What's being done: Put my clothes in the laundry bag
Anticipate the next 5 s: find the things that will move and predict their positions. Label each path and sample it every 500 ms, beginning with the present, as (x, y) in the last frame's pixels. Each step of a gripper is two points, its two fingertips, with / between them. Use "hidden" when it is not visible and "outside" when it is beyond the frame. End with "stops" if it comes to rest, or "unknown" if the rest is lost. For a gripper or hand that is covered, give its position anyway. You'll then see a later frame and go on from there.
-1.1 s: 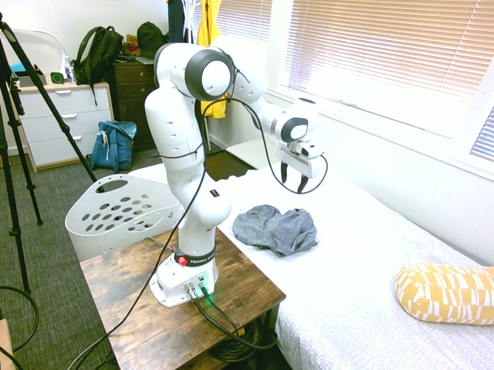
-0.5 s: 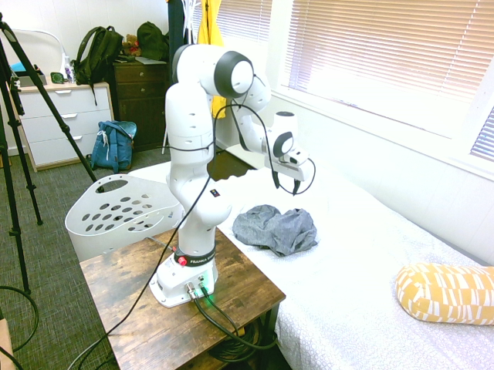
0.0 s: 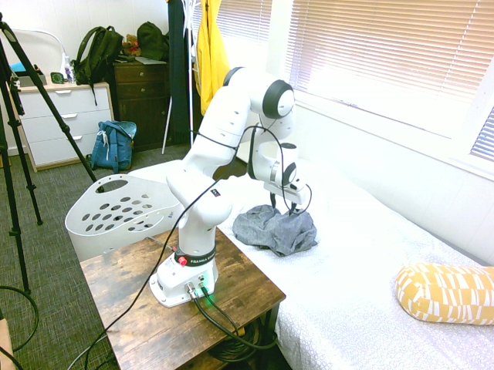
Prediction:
gray garment: (276, 230) (276, 230) (275, 231) (275, 231) (275, 231) (274, 230) (265, 219) (223, 186) (156, 142) (132, 164) (110, 195)
gripper: (290, 215)/(276, 208) (284, 233)/(270, 225) (279, 239)/(266, 231) (276, 238)/(267, 232) (273, 236)/(268, 233) (270, 232)/(269, 231) (256, 208)/(256, 207) (241, 155)/(240, 154) (171, 106)/(170, 106) (130, 139)/(129, 139) (118, 161)/(117, 161)

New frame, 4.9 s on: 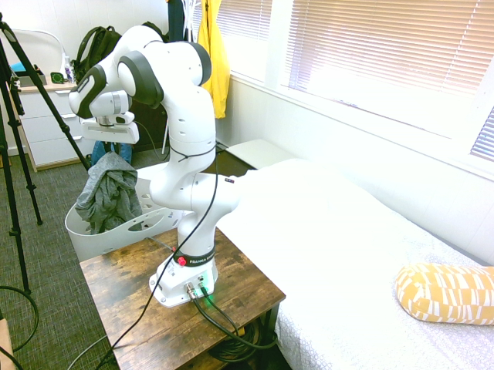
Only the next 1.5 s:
gripper: (118, 161)/(117, 161) (119, 163)/(118, 162) (123, 162)/(118, 162) (165, 160)/(153, 159)

